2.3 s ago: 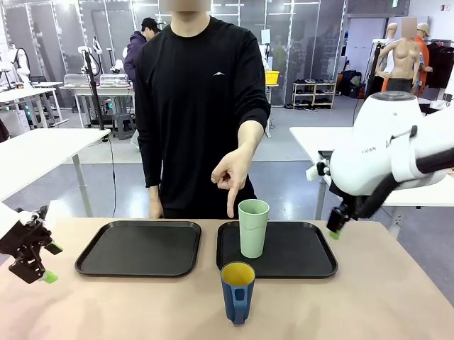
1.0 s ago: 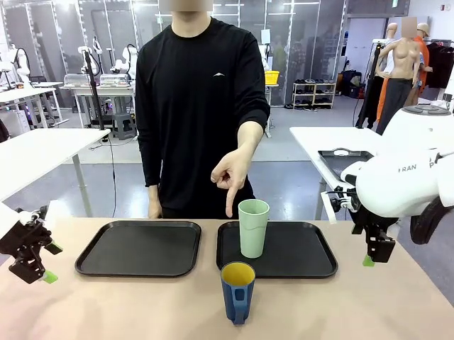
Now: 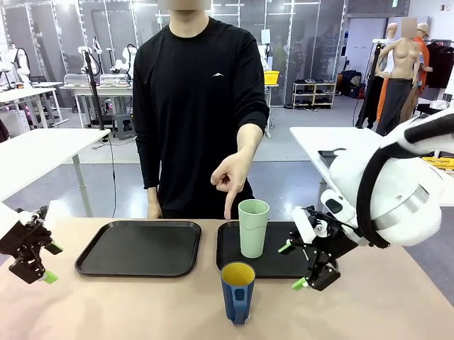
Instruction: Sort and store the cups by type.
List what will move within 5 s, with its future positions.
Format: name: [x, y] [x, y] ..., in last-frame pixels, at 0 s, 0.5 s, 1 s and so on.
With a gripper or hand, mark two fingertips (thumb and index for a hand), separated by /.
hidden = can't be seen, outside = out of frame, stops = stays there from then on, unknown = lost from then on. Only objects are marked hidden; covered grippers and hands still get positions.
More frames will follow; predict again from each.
robot's right gripper: [285, 256]/[296, 289] [267, 251]/[278, 285] [266, 250]/[277, 283] [264, 252]/[276, 285] [260, 258]/[272, 288] [250, 261]/[263, 290] [244, 270]/[258, 299] [239, 274]/[254, 302] [230, 277]/[245, 305] [225, 279]/[240, 307] [224, 283]/[238, 308]

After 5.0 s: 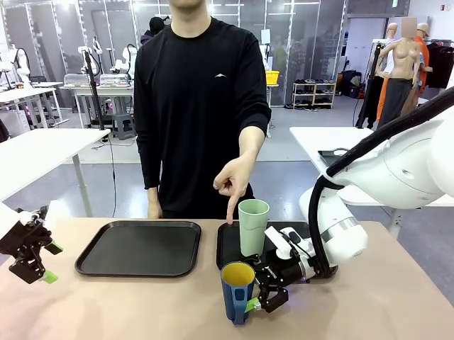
blue mug with yellow interior: [238, 292] [236, 292] [236, 292] [218, 289] [197, 281] [176, 265] [172, 261] [165, 253] [149, 233] [142, 233] [143, 230]
hand on the right: [219, 191]/[230, 223] [221, 189]/[231, 220] [245, 207]/[252, 219] [254, 215]/[260, 227] [260, 220]/[266, 232] [261, 219]/[266, 231] [259, 217]/[265, 230] [257, 216]/[263, 229] [255, 215]/[261, 227] outside outside
robot's right gripper: [224, 283]/[238, 308] [224, 286]/[236, 308] [224, 286]/[236, 308] [217, 283]/[227, 306] [186, 274]/[190, 297] [165, 251]/[160, 270] [167, 254]/[162, 273] [162, 248]/[153, 265] [149, 219]/[135, 233] [147, 226]/[132, 241] [147, 222]/[132, 236]

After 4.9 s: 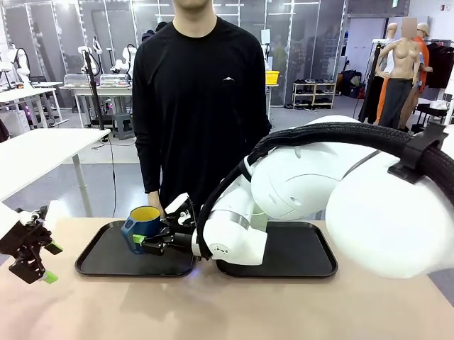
blue mug with yellow interior: [143, 229] [143, 234] [144, 238] stops
robot's right gripper: [148, 222]/[133, 235] [149, 226]/[134, 239] [150, 232]/[134, 244] [151, 232]/[135, 244] [155, 229]/[136, 244] [156, 231]/[136, 246] [159, 233]/[139, 248] [172, 237]/[152, 253] [183, 249]/[163, 266] stops

